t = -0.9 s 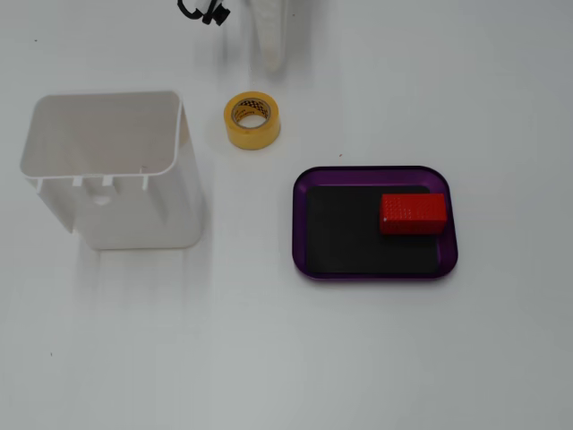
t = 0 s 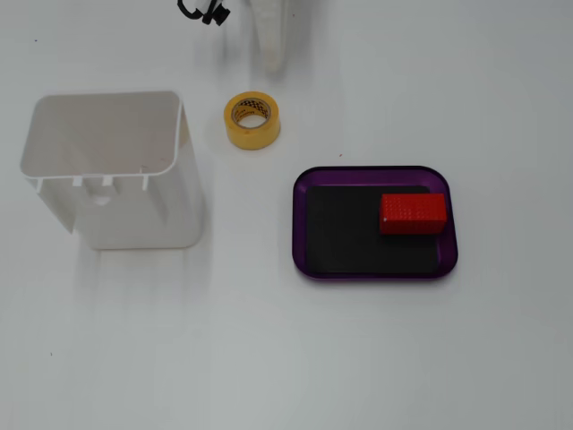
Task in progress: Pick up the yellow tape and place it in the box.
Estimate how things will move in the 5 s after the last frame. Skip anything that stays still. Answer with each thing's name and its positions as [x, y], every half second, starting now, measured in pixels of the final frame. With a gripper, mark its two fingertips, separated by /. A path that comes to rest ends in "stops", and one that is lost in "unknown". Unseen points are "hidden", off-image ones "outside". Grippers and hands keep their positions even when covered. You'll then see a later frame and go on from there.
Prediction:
yellow tape roll: [252, 120] [252, 120] [252, 120] [252, 120] [252, 120] [252, 120] [260, 116] [275, 84] [354, 114] [353, 189] [330, 194]
white robot gripper: [273, 70]/[273, 64] [257, 74]/[258, 65] [241, 58]/[243, 49] [257, 77]/[256, 59] [263, 90]/[262, 69] [266, 102]/[265, 81] [267, 114]/[266, 100] [275, 84]/[275, 74] [350, 113]/[347, 100] [352, 185]/[349, 172] [330, 190]/[329, 176]

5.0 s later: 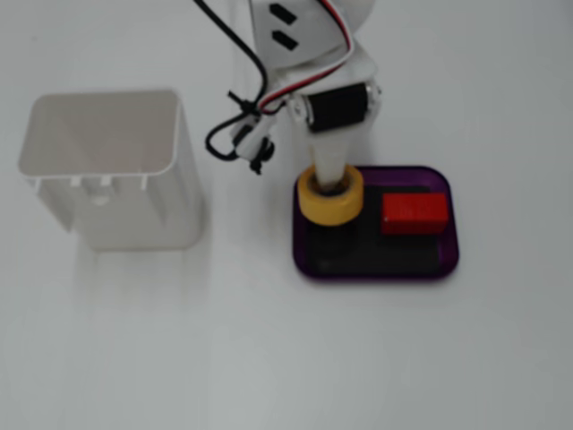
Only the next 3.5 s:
yellow tape roll: [330, 194] [333, 205] [335, 215] stops
white robot gripper: [330, 190]/[329, 176] outside outside [298, 13]/[298, 6] [291, 51]/[291, 44] [288, 69]/[288, 64] stops

